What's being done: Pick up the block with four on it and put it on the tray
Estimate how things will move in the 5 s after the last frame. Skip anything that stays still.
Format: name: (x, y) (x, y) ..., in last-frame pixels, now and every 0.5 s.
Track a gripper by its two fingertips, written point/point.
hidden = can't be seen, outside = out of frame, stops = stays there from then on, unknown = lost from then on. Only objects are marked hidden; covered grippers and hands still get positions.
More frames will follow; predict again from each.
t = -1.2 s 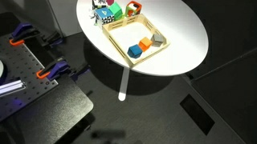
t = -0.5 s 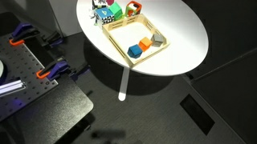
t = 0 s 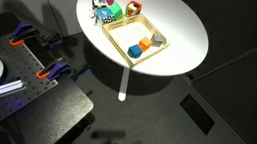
robot gripper: outside outside outside outside outside outside outside outside outside (99, 1)/(104, 6) (100, 6)/(106, 14)

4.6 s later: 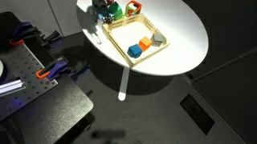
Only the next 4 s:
blue patterned block with number four: (104, 18) (104, 18) (104, 18) (105, 18) (107, 15) (112, 13) (122, 19) (123, 25) (122, 30)
robot gripper: (99, 1)/(104, 8) (100, 7)/(107, 15) (102, 9)/(108, 18) (104, 12)/(109, 18) (106, 9)/(110, 13) (112, 5)/(115, 9) (121, 12)/(124, 17) (121, 10)/(128, 18) (118, 3)/(124, 12)

